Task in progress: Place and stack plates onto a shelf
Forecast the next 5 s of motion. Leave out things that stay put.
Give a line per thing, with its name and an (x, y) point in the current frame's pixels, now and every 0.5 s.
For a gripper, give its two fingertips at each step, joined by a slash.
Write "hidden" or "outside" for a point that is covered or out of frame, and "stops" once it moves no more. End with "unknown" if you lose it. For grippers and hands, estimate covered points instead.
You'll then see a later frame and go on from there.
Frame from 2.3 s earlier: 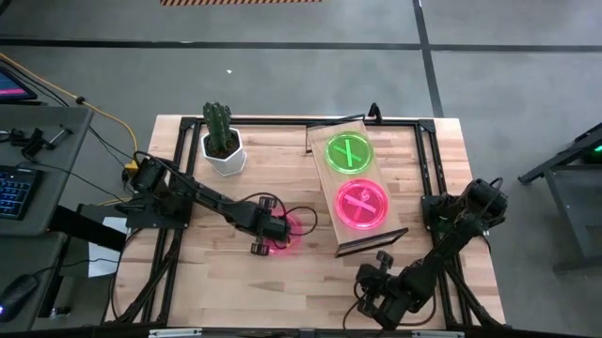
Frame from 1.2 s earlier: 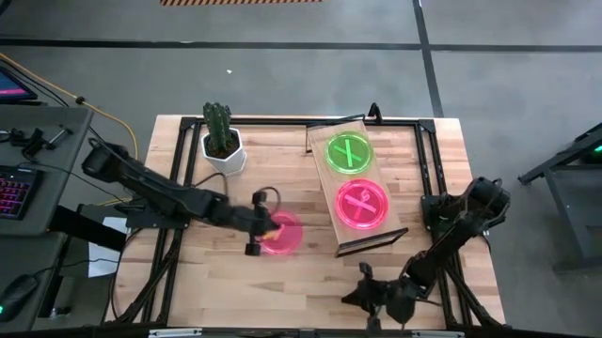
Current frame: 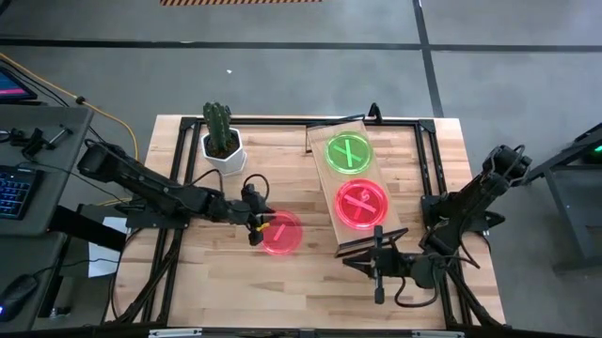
translucent pink plate: (279, 233) (280, 239) (281, 244) (282, 249) (282, 249) (286, 248) (299, 244) (296, 248) (289, 254) (295, 245) (309, 215)
robot's left gripper: (275, 212)/(276, 216) (274, 209)/(276, 214) (275, 213)/(277, 218) (276, 219)/(276, 220) (278, 220)/(279, 225) (277, 226)/(278, 232) (281, 230)/(281, 236) (281, 232)/(281, 234) (287, 232)/(287, 232) (285, 225)/(285, 225) (292, 189)/(292, 189)

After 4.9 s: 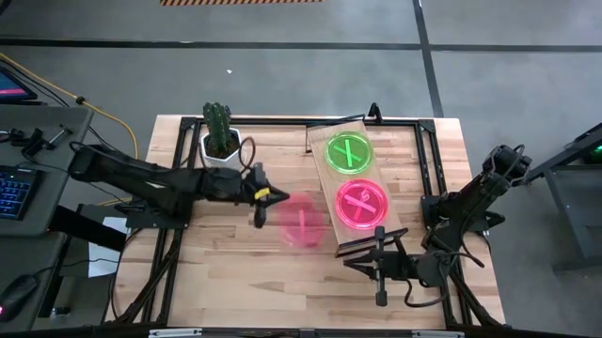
translucent pink plate: (302, 221) (336, 192) (350, 192) (361, 194) (355, 199) (355, 199) (355, 199) (355, 199) (344, 203) (325, 210) (307, 216)
robot's left gripper: (289, 196)/(289, 196) (323, 169)/(323, 169) (349, 169)/(349, 169) (350, 168)/(350, 168) (350, 169)/(352, 173) (338, 157)/(341, 164) (320, 170)/(320, 170) (327, 182)/(327, 182) (333, 186)/(333, 186) (337, 187)/(337, 187) (312, 188)/(312, 188)
robot's right gripper: (344, 262)/(344, 262) (355, 261)/(355, 261) (361, 270)/(361, 270) (362, 269)/(362, 269) stops

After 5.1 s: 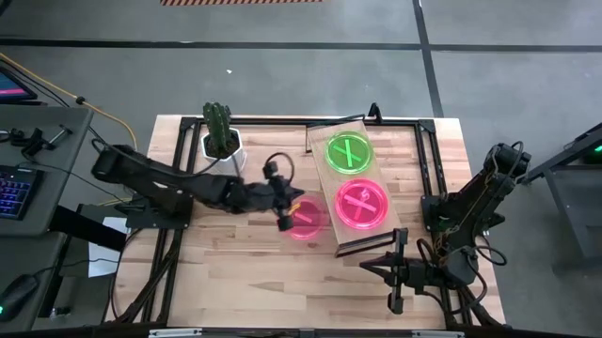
translucent pink plate: (303, 218) (303, 218) (303, 218) (300, 219) (296, 222) (320, 207) (342, 195) (355, 196) (363, 198) (362, 201) (360, 204)
robot's left gripper: (304, 190)/(304, 190) (283, 202)/(284, 204) (281, 201)/(286, 207) (286, 206)/(288, 208) (285, 202)/(285, 202) (284, 175)/(284, 175) (334, 170)/(334, 170) (351, 174)/(351, 174) (351, 178)/(351, 179) (348, 171)/(351, 178) (300, 179)/(301, 187)
robot's right gripper: (361, 265)/(361, 265) (357, 259)/(357, 259) stops

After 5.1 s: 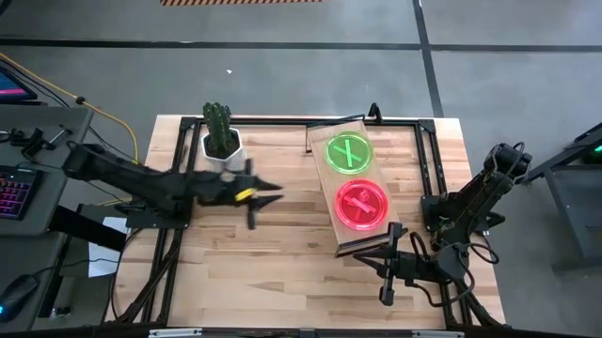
robot's left gripper: (285, 187)/(286, 194) (248, 190)/(248, 190) (247, 200)/(247, 200) stops
robot's right gripper: (354, 256)/(354, 256) (350, 249)/(350, 249) (363, 245)/(363, 245) (363, 199)/(363, 199) (354, 193)/(354, 193) (390, 182)/(390, 182) (381, 199)/(381, 199) stops

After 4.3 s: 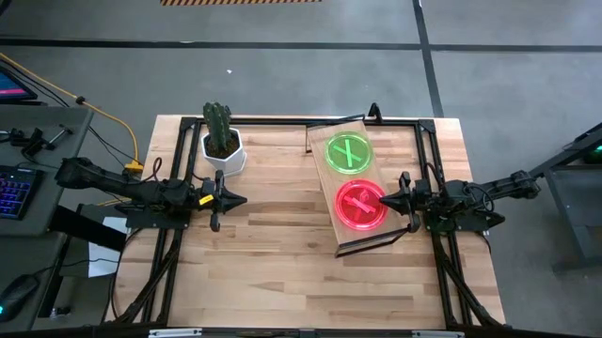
robot's left gripper: (247, 201)/(247, 201) (247, 201)/(247, 201) (247, 201)/(247, 201) (247, 201)/(247, 201) (247, 201)/(247, 201) (247, 201)/(247, 201) (245, 201)/(245, 201) (234, 191)/(234, 191) stops

